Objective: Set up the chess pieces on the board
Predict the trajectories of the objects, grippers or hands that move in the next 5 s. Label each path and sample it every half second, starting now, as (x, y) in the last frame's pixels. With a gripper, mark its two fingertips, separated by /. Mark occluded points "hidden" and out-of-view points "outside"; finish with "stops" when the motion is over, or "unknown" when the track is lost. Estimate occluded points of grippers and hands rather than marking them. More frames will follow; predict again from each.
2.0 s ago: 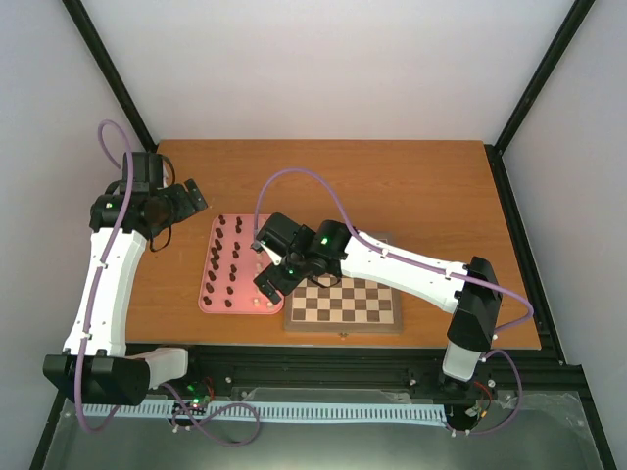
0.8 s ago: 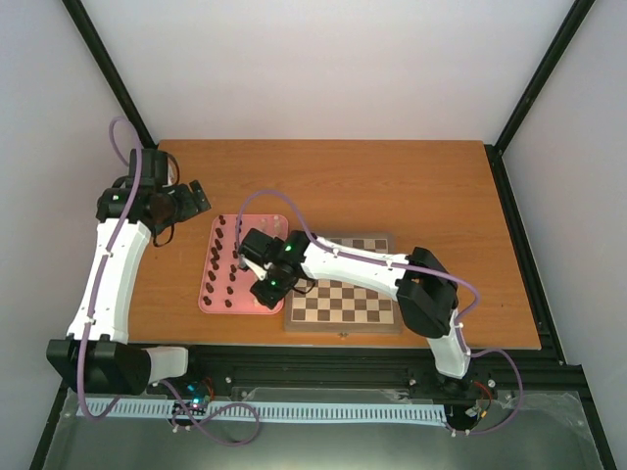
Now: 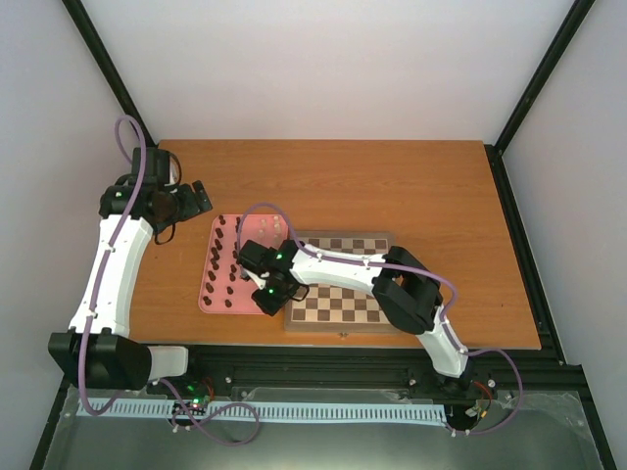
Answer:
robot's right gripper: (265, 312)/(275, 303) (267, 311)/(275, 304) (266, 311)/(272, 305) (269, 310)/(272, 307) (265, 294)/(268, 292) (352, 294)/(355, 292) (377, 305)/(381, 304) (384, 312)/(388, 312) (386, 313)/(390, 313) (385, 313)/(390, 313) (380, 313)/(394, 313)

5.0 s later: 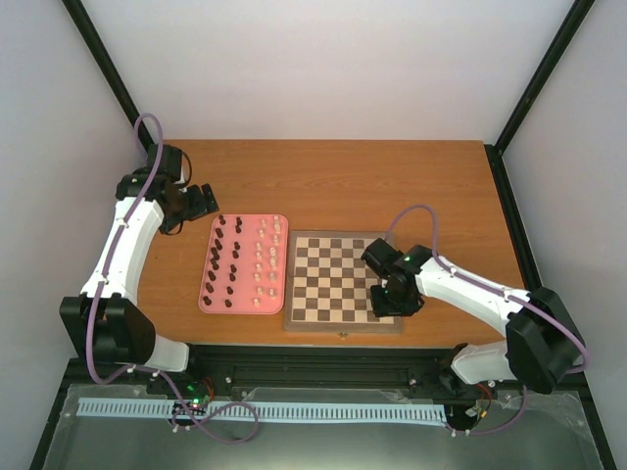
robot's right gripper: (379, 313)/(395, 313) (363, 292)/(389, 290) (308, 274)/(330, 265) (268, 291)/(285, 280) (268, 299)/(282, 289) (267, 299)/(278, 292) (270, 300)/(277, 294) (270, 296)/(272, 294) (274, 289)/(276, 288) (328, 294)/(330, 293) (374, 313)/(376, 313)

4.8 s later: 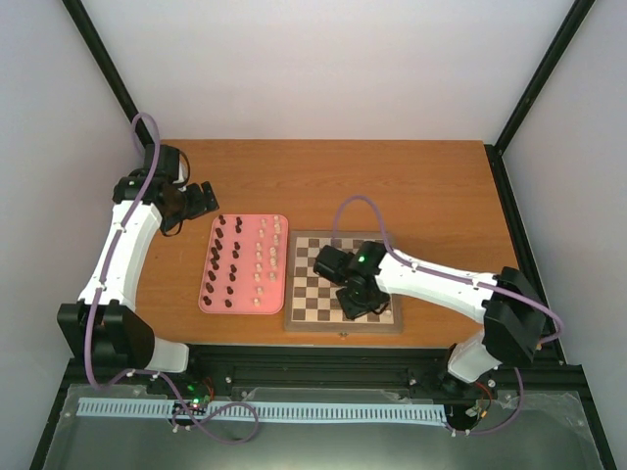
robot's right gripper: (362, 307)/(364, 306) (372, 314)/(374, 313) (373, 313)/(374, 313) (374, 315)/(376, 315) (369, 316)/(381, 314) (347, 291)/(368, 286) (294, 271)/(311, 263) (250, 294)/(262, 285) (253, 309)/(263, 300) stops

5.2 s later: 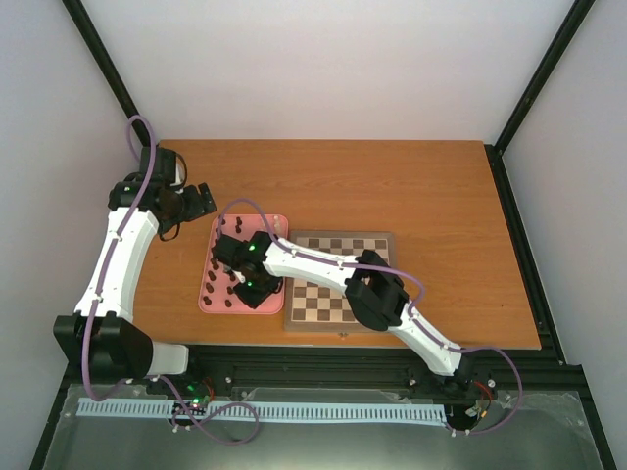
robot's right gripper: (252, 306)/(262, 297) (253, 305)/(258, 300) (257, 304)/(258, 302) (313, 282)/(315, 280) (377, 296)/(380, 296) (382, 300)/(384, 299) (383, 302)/(386, 302) (383, 302)/(387, 302) (382, 303)/(388, 302) (379, 303)/(392, 301) (350, 265)/(366, 262)

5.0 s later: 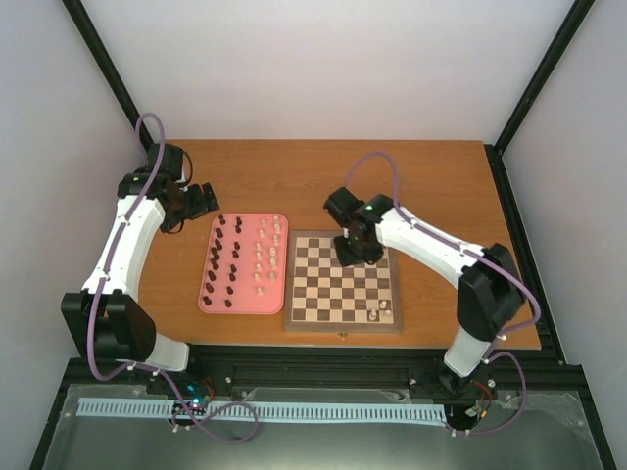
robot's right gripper: (345, 262)/(360, 259) (277, 273)/(290, 266) (257, 289)/(268, 281) (255, 294)/(265, 287) (253, 293)/(261, 287) (258, 295)/(262, 292) (273, 290)/(275, 288) (356, 302)/(359, 301) (369, 305)/(372, 304) (371, 305)/(374, 304) (369, 305)/(376, 302)

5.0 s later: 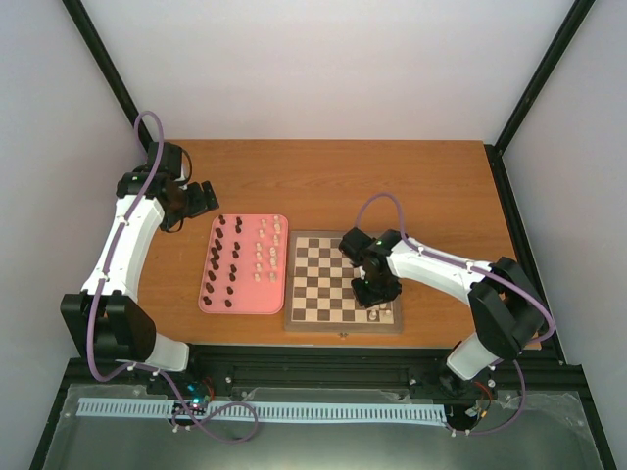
robot's right gripper: (368, 304)/(377, 302) (356, 285)/(367, 282) (294, 256)/(305, 250) (270, 271)/(280, 265) (266, 279)/(277, 273) (266, 279)/(275, 273) (270, 278)/(274, 276) (273, 273)/(275, 272) (320, 287)/(322, 285) (355, 308)/(358, 307) (358, 312)/(361, 310)

